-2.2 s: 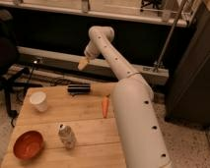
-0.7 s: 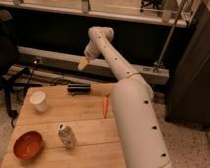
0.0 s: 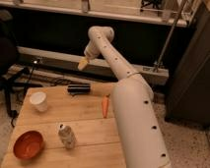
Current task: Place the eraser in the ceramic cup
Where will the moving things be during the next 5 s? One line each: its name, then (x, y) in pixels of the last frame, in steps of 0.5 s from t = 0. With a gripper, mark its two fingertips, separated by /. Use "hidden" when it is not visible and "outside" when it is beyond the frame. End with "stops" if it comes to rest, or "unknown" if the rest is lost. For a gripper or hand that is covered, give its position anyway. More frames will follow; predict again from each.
robot's right gripper: (90, 59)/(79, 70) (90, 59)/(79, 70) (86, 61)/(79, 76) (82, 66)/(76, 81) (82, 71)/(76, 86) (78, 75)/(74, 91) (75, 78)/(72, 93) (74, 79)/(70, 94) (73, 80)/(70, 95) (72, 82)/(69, 92) (73, 83)/(71, 93)

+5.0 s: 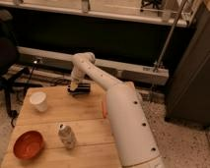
black eraser: (79, 89) (79, 89) (79, 89) (79, 89) (79, 89) (79, 89) (79, 89) (78, 88) (76, 86) (71, 82) (70, 80)
blue sponge: hidden hidden hidden hidden hidden hidden hidden hidden (71, 89) (65, 86) (64, 85)
robot's right gripper: (73, 83)/(71, 93) (73, 84)/(71, 93) (73, 84)/(72, 94) (74, 82)/(71, 95) (74, 81)/(71, 96) (74, 82)/(72, 96) (74, 85)/(72, 95) (73, 83)/(70, 93) (71, 79)/(67, 89) (69, 74)/(66, 82) (69, 76)/(69, 77)

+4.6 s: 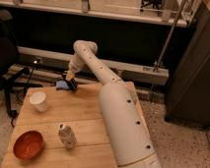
black eraser: (70, 81) (70, 80) (59, 76) (43, 80) (38, 81) (36, 86) (36, 88) (36, 90) stops
robot's right gripper: (69, 75)/(66, 80) (69, 76)/(68, 76) (57, 71)/(57, 72) (43, 76)/(43, 77) (38, 76)/(38, 77) (36, 82)/(37, 83) (37, 86)/(37, 86) (36, 86)/(37, 88) (35, 86)/(38, 90) stops

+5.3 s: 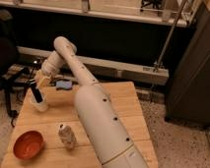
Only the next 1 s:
black eraser: (36, 91) (38, 96) (40, 99)
white ceramic cup: (39, 102) (40, 104) (40, 106)

